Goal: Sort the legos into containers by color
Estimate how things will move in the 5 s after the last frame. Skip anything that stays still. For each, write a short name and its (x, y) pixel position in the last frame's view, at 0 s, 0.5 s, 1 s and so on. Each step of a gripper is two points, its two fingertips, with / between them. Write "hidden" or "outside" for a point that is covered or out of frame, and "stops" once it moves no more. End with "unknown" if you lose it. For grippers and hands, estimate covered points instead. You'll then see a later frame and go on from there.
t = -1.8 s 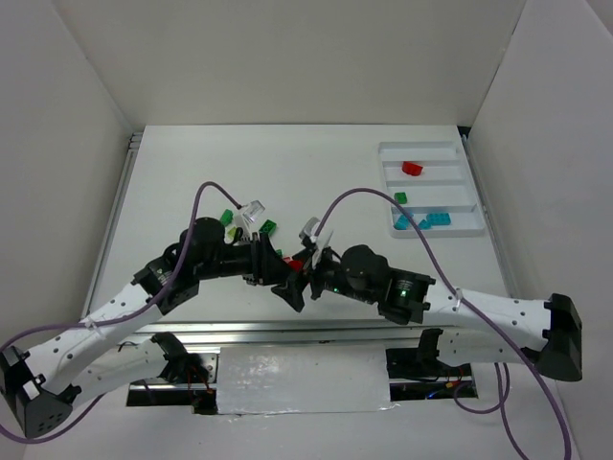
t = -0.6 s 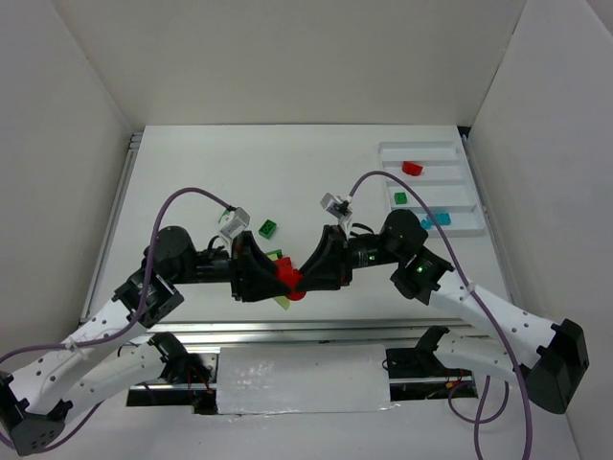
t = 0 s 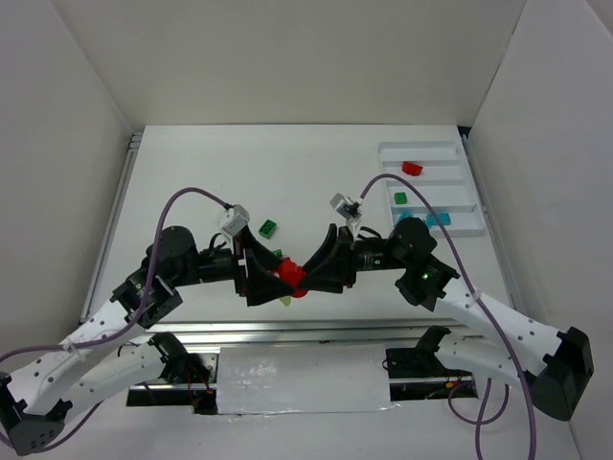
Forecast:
red rounded lego brick: (293, 280) (295, 273) (337, 212) (394, 170) (435, 169) stops
lime curved lego brick: (284, 293) (283, 283) (273, 272) (254, 267) (240, 269) (247, 270) (256, 257) (276, 234) (286, 243) stops
robot's left gripper: (286, 265)/(293, 288) (289, 276)/(290, 286) (283, 276)/(285, 287) (248, 259)/(259, 266) (241, 264)/(251, 271) (245, 266)/(255, 274) (253, 247)/(263, 252) (283, 230)/(287, 235) (291, 239)/(292, 244) (289, 237)/(290, 243) (288, 234)/(291, 240)
robot's right gripper: (297, 284)/(295, 275) (299, 276)/(298, 267) (323, 235)/(325, 230) (412, 157)/(418, 166) (439, 156)/(444, 165) (434, 154)/(444, 175) (367, 153)/(384, 168) (316, 261)/(310, 242) (292, 258)/(288, 247) stops

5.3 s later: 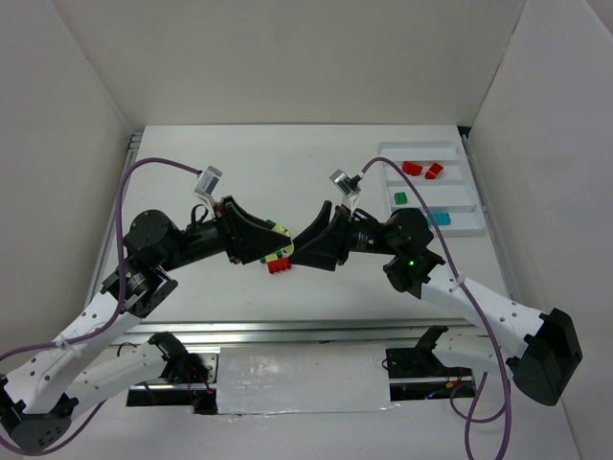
lime curved lego brick: (284, 240) (285, 240) (285, 240) (285, 240) (303, 212) (332, 168) (402, 147) (410, 148) stops
robot's left gripper: (289, 234)/(291, 239) (290, 236)/(294, 241) (288, 234)/(292, 240) (289, 234)/(293, 240) (271, 224)/(289, 231) (203, 213)/(236, 204) (185, 248)/(220, 245) (194, 248)/(229, 249) (195, 248)/(230, 249) (172, 251)/(209, 244) (158, 254)/(194, 242)
robot's right gripper: (287, 256)/(284, 247) (286, 251)/(283, 242) (287, 252)/(283, 242) (287, 251)/(284, 244) (284, 245)/(284, 240) (329, 171)/(335, 176) (398, 144)/(401, 153) (405, 142)/(407, 152) (405, 131)/(411, 157) (327, 132)/(351, 147) (259, 246)/(290, 239)

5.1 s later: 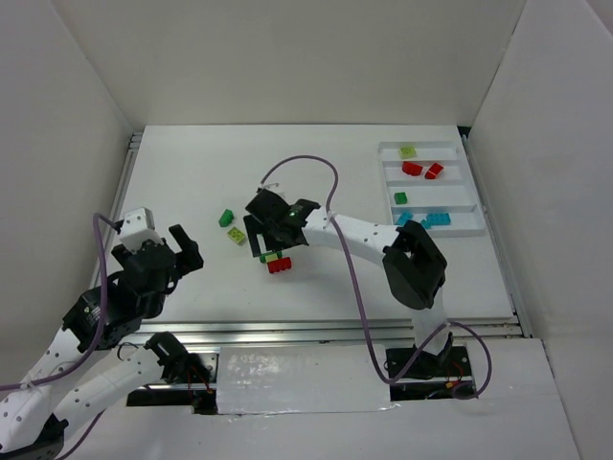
long red lego brick: (280, 265) (280, 265) (280, 269) (283, 284) hidden hidden (288, 268) (289, 278) (291, 278) (294, 288) (337, 251)
small lime lego brick: (271, 258) (271, 258) hidden hidden (278, 277) (280, 272) (278, 267) (277, 274) (279, 274) (275, 278) hidden
flat green lego plate: (271, 255) (271, 255) hidden (272, 275) (274, 271) (278, 265) (273, 261) (272, 269) (273, 269) (269, 272) (252, 266)
robot's left gripper: (158, 254)/(194, 242) (164, 253)/(200, 243) (165, 253)/(201, 243) (188, 253)/(222, 246) (269, 266)/(289, 265) (284, 271)/(292, 270) (277, 258)/(283, 264) (281, 269)/(281, 281) (283, 269)/(284, 280) (281, 272)/(281, 284) (266, 254)/(271, 265)
robot's right gripper: (260, 250)/(290, 242) (265, 267)/(294, 257) (269, 268)/(289, 261) (275, 290)/(292, 275) (275, 288)/(288, 265) (278, 284)/(294, 260) (301, 277)/(315, 251) (304, 283)/(299, 265) (296, 285)/(288, 268) (292, 284)/(288, 274) (305, 248)/(311, 243)

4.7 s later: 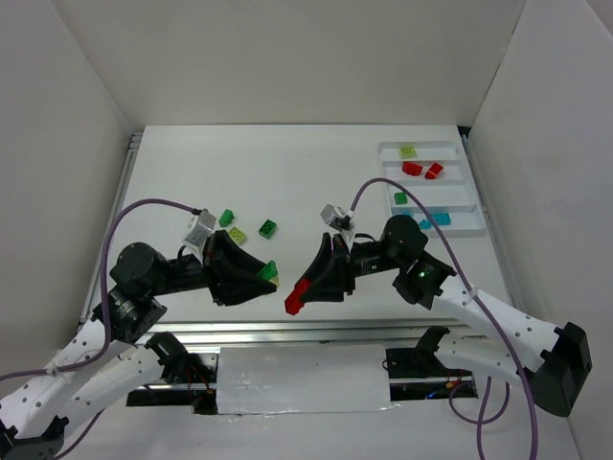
long red lego brick: (299, 296) (365, 217) (405, 164) (402, 158) (393, 167) (395, 172) stops
small lime lego brick: (272, 280) hidden hidden hidden hidden hidden hidden (277, 293) (276, 293) stops
flat green lego plate: (266, 274) (242, 261) (229, 263) (229, 267) (231, 268) (232, 268) (255, 279) (271, 287) (270, 286) stops
robot's left gripper: (277, 272)/(277, 285) (246, 247)/(256, 254) (228, 263)/(238, 271) (234, 267)/(244, 276) (235, 267)/(244, 276) (235, 267)/(245, 276) (272, 277)/(274, 290) (282, 287)/(280, 300) (282, 287)/(280, 300) (281, 287)/(280, 300) (280, 280)/(278, 312)
robot's right gripper: (298, 296)/(295, 286) (357, 188)/(366, 191) (411, 149)/(419, 156) (397, 157)/(403, 164) (392, 158)/(402, 169) (396, 141)/(414, 162) (310, 211)/(322, 208) (291, 281)/(289, 265) (273, 291)/(272, 278) stops

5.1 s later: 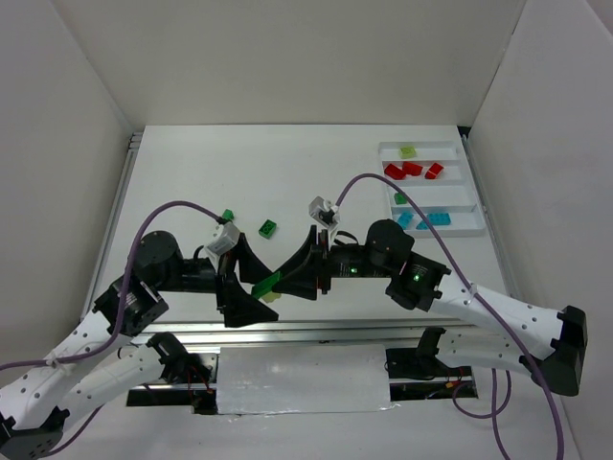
small lime lego brick: (271, 294) (278, 302) (281, 301) (280, 302) (280, 299) (282, 297) (282, 297) (283, 297) (317, 237) (371, 175) (398, 144)
flat green lego plate: (266, 285) (272, 292) (274, 292) (276, 294) (275, 292) (276, 290) (275, 290) (274, 285) (260, 263) (249, 260) (245, 261)
robot's left gripper: (279, 280)/(277, 313) (273, 274)/(279, 301) (274, 276)/(279, 301) (278, 286)/(279, 298) (276, 283)/(278, 295) (278, 283)/(278, 295) (278, 282)/(278, 294) (276, 280)/(277, 292) (261, 259)/(267, 269) (236, 257)/(247, 264) (240, 259)/(250, 266)
robot's right gripper: (272, 287)/(274, 275) (280, 295)/(279, 284) (281, 293)/(282, 282) (282, 292)/(284, 282) (284, 305)/(287, 274) (280, 304)/(280, 281) (278, 296)/(278, 288) (281, 299)/(281, 288) (311, 243)/(317, 238) (394, 153)/(401, 160) (400, 139)/(405, 147)

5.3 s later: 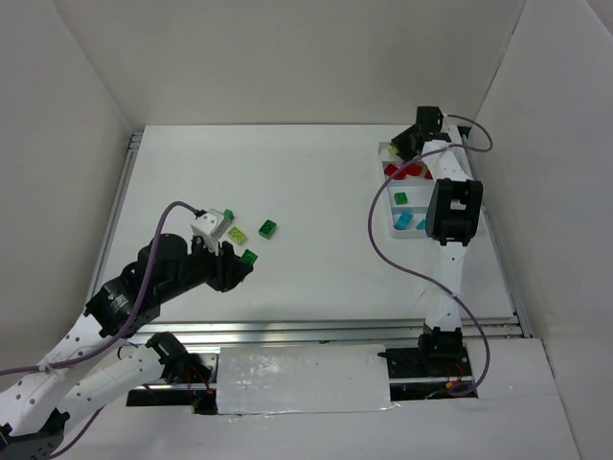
flat green lego plate: (247, 262) (251, 264) (260, 269) (276, 276) (279, 278) (278, 276) (292, 255) (361, 209) (421, 189) (421, 189) (415, 195)
robot's left gripper: (241, 259)/(252, 266) (242, 261)/(253, 268) (259, 263)/(266, 273) (278, 272)/(280, 283) (280, 271)/(281, 282) (280, 270)/(282, 281) (250, 238)/(273, 250) (185, 244)/(221, 242) (186, 246)/(223, 245) (187, 246)/(224, 245) (176, 249)/(213, 244)
robot's right gripper: (392, 145)/(397, 153) (388, 127)/(401, 148) (317, 179)/(329, 180) (295, 256)/(293, 238) (284, 274)/(281, 262) (282, 270)/(280, 262) (286, 248)/(290, 242) (394, 191)/(401, 199) (433, 178)/(438, 187) (427, 172)/(438, 192) (389, 158)/(407, 175)

